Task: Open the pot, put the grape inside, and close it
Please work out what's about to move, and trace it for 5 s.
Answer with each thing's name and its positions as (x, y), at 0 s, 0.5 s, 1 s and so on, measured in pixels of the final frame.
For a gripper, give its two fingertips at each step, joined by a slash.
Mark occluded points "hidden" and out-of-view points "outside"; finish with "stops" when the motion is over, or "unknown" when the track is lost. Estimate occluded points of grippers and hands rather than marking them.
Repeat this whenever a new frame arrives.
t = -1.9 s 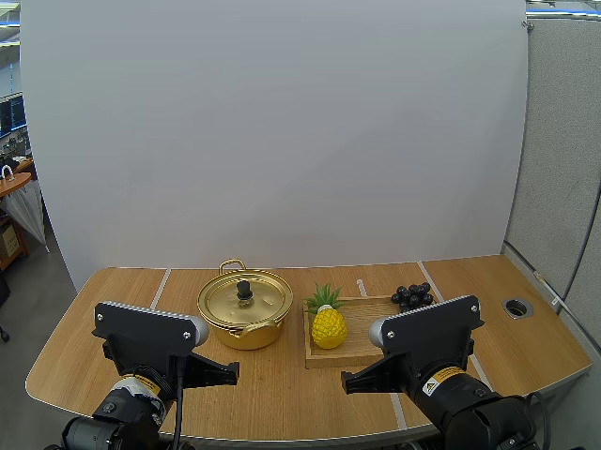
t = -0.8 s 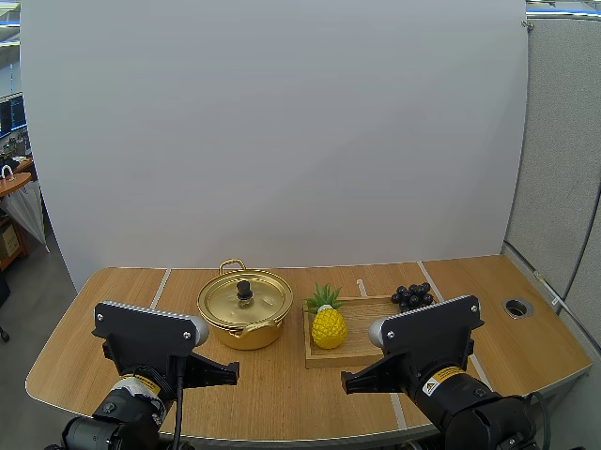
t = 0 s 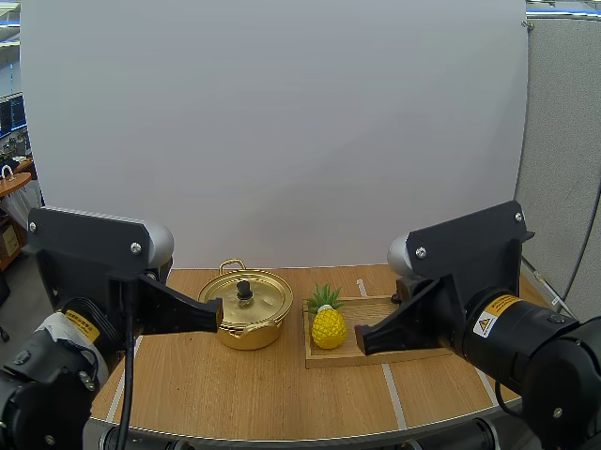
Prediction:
robot's left gripper: (168, 241)/(168, 241) (184, 251)/(184, 251) (182, 227)/(211, 229) (173, 219)/(224, 231) (212, 247)/(248, 269) (224, 252)/(254, 270) (228, 270)/(255, 286) (239, 271)/(266, 289) (239, 268)/(265, 285) (239, 274)/(266, 291) (245, 279)/(255, 286)
robot's right gripper: (407, 266)/(407, 266) (411, 287)/(411, 287) (402, 267)/(402, 267) (374, 264)/(427, 257) stops

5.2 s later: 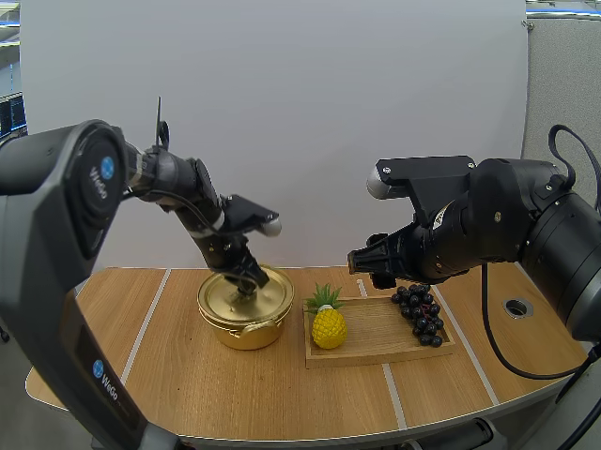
gold pot lid with black knob: (246, 293) (229, 154) (212, 47) (198, 0) (193, 0) stops
bunch of dark grapes: (419, 313) (419, 313) (419, 313) (419, 313) (419, 313) (419, 313) (419, 313) (420, 313) (420, 312) (420, 312) (419, 297)
robot's left gripper: (245, 278)/(254, 285) (232, 126)/(245, 134) outside/(217, 1) outside outside stops
robot's right gripper: (374, 264)/(427, 257) (374, 263)/(427, 257) (375, 258)/(427, 251) (390, 258)/(440, 251) (415, 274)/(459, 269) (413, 288)/(452, 281) (410, 290)/(447, 283) (398, 303)/(433, 297) (399, 308)/(434, 301) (404, 307)/(429, 302) (406, 300)/(427, 297)

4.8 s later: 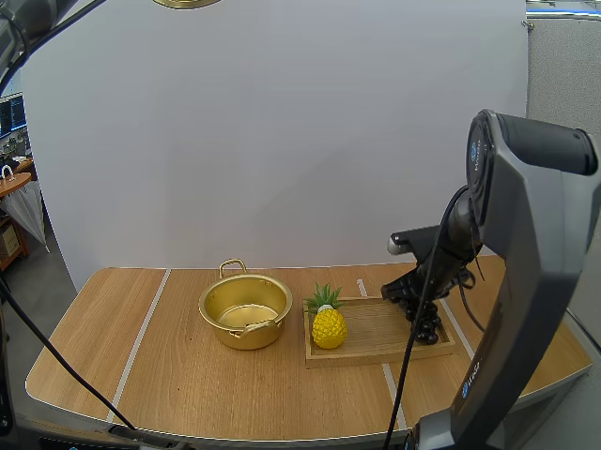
bunch of dark grapes: (420, 310) (417, 277) (347, 235) (265, 232) (259, 253) (253, 274) (249, 292) (251, 300) stops
robot's right gripper: (405, 304)/(428, 300) (411, 265)/(424, 262) (341, 201)/(353, 198) (245, 203)/(257, 200) (229, 227)/(240, 224) (233, 254)/(243, 251) (241, 282)/(249, 278) (242, 302)/(251, 298) (231, 309)/(261, 295) (225, 264)/(259, 249) (224, 226)/(263, 210)

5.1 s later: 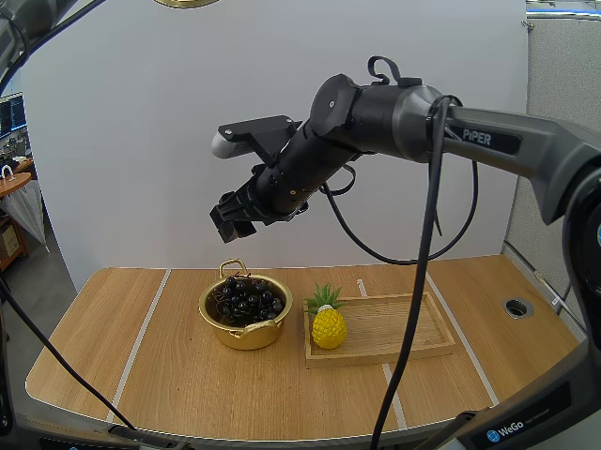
robot's right gripper: (224, 227)/(263, 211) (224, 228)/(263, 212) (242, 214)/(242, 214) (229, 255)/(229, 255) (228, 258)/(228, 258) (229, 274)/(229, 274) (231, 285)/(231, 285) (235, 295)/(235, 295) (239, 306)/(239, 306) (234, 258)/(234, 258) (256, 187)/(256, 187)

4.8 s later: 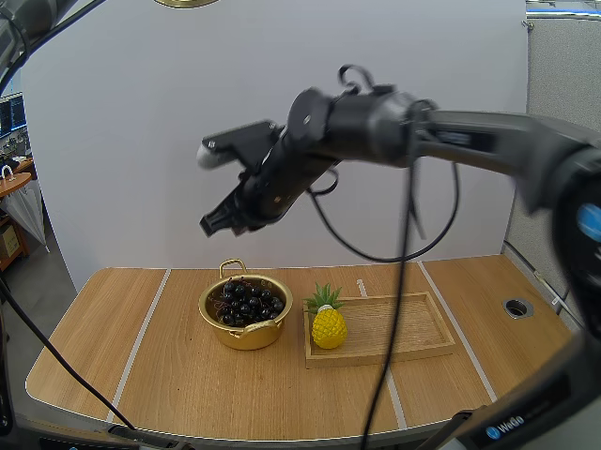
gold pot lid with black knob: (193, 0) (193, 0) (193, 0) (196, 0) (212, 104) (225, 204) (236, 264) (242, 287) (244, 293) (246, 297) (245, 298)
robot's left gripper: outside outside outside outside (206, 63)/(222, 71) (223, 183)/(235, 192) (235, 242)/(244, 249) (241, 266)/(250, 273) (245, 277)/(254, 284) (245, 279)/(256, 288) (241, 261)/(266, 280)
robot's right gripper: (238, 219)/(238, 219) (312, 148)/(312, 148) (400, 150)/(400, 150) (376, 246)/(376, 246) (373, 275)/(373, 275) (373, 275)/(373, 275) (373, 275)/(373, 275) (378, 275)/(378, 275) stops

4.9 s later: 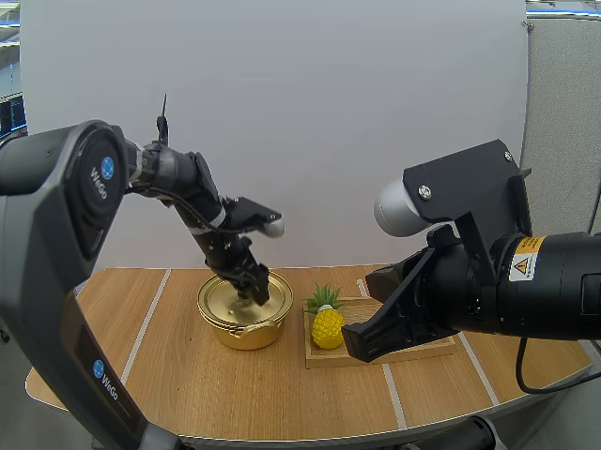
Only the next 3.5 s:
robot's left gripper: (241, 275)/(266, 293) (228, 202)/(259, 227) (191, 146)/(241, 184) (174, 202)/(229, 242) (202, 277)/(203, 277) (166, 192)/(166, 192) (177, 266)/(177, 266) (198, 314)/(198, 314)
robot's right gripper: (378, 275)/(378, 275) (378, 275)/(378, 275) (378, 275)/(378, 275) (378, 275)/(378, 275) (389, 271)/(389, 271) (393, 244)/(393, 244) (396, 297)/(396, 297) (387, 334)/(387, 334)

